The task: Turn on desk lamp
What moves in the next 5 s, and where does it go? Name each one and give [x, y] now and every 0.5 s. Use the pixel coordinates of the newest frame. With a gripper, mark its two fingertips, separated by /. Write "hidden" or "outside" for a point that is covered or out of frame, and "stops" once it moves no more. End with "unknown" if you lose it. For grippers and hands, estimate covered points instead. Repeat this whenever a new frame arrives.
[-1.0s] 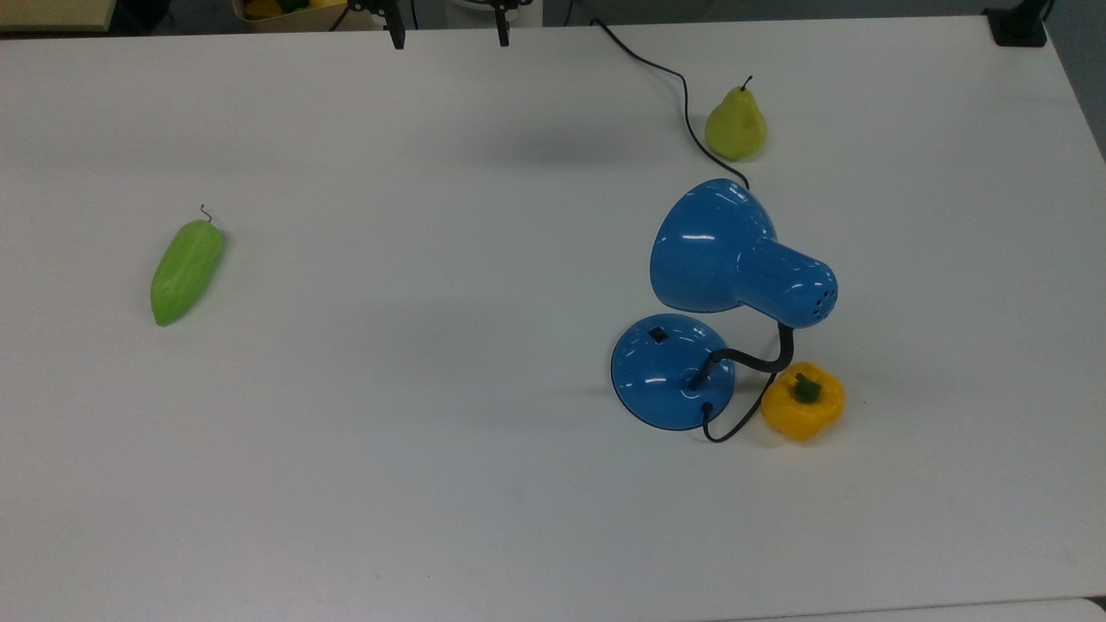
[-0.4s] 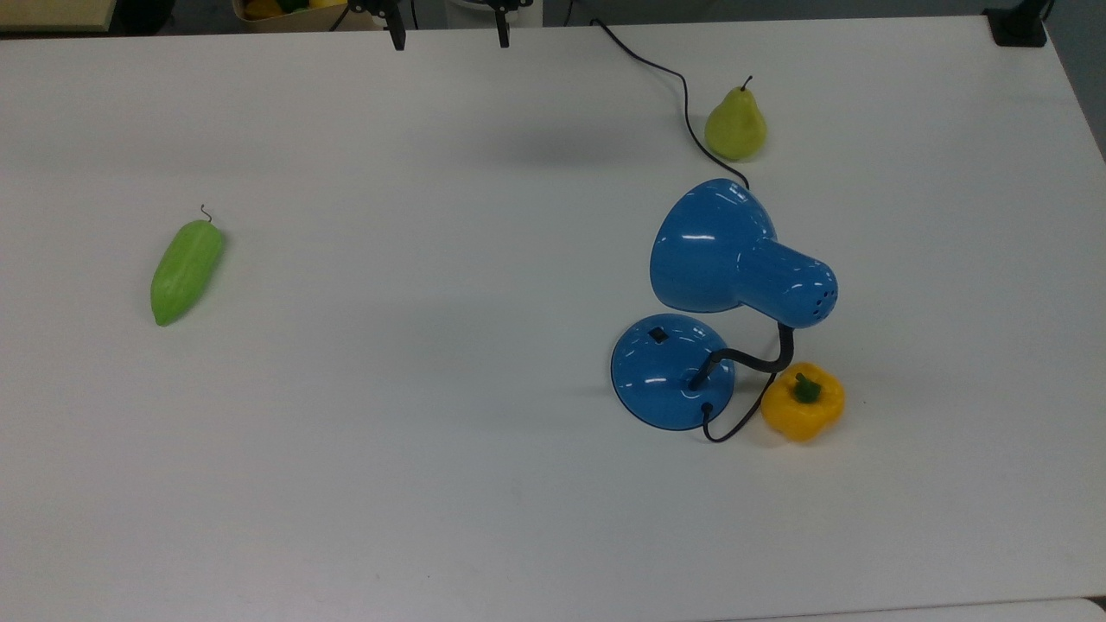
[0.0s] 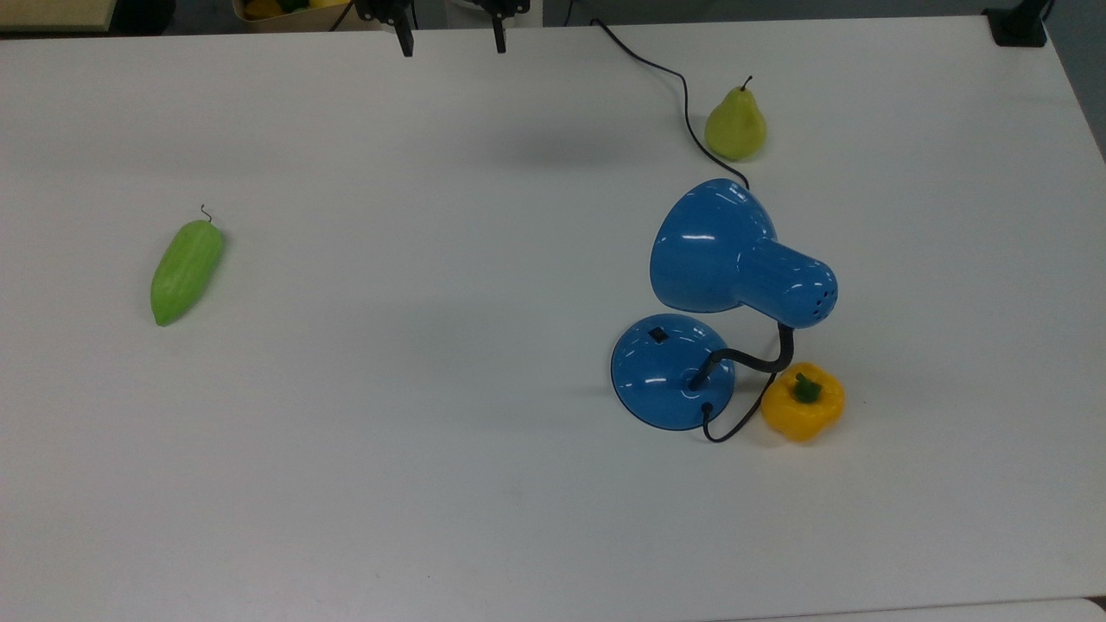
gripper: [416, 53]/[497, 49] [457, 63]/[461, 63] [487, 79]/[487, 79] [528, 151]/[529, 151] [557, 232]/[557, 231] [585, 275]/[585, 274] [638, 311]/[639, 311] [656, 339]/[657, 338] [668, 339]/[669, 339] stops

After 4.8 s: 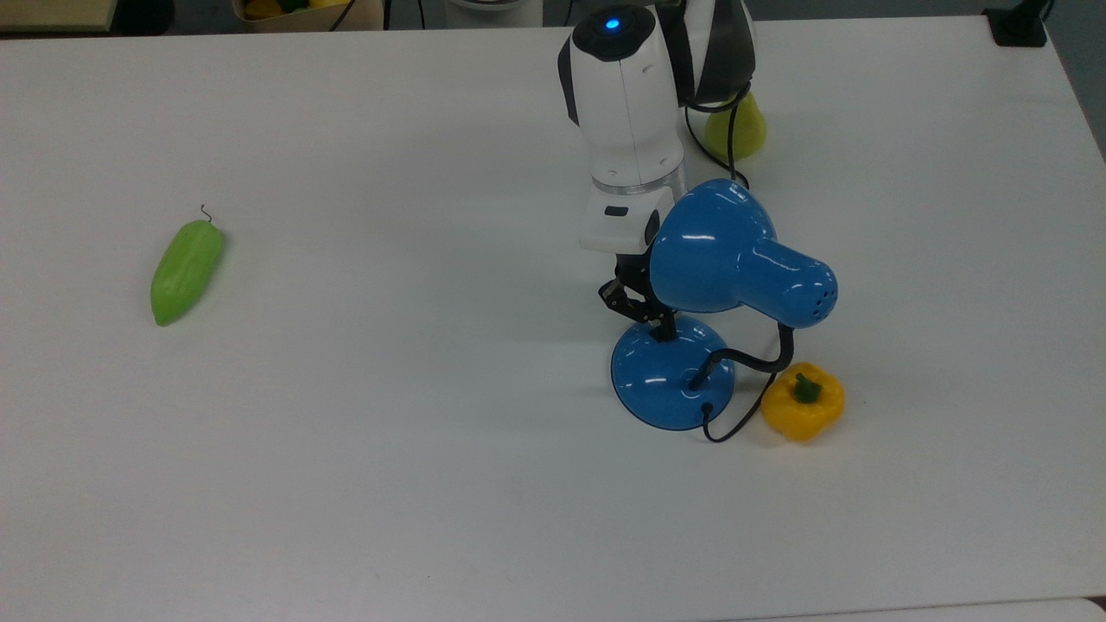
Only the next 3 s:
gripper: [668, 339]/[669, 339] [669, 341]/[669, 341] [669, 343]/[670, 343] [657, 292]/[657, 292] [588, 196]/[600, 192] [471, 71]/[553, 72] [389, 15]/[479, 26]

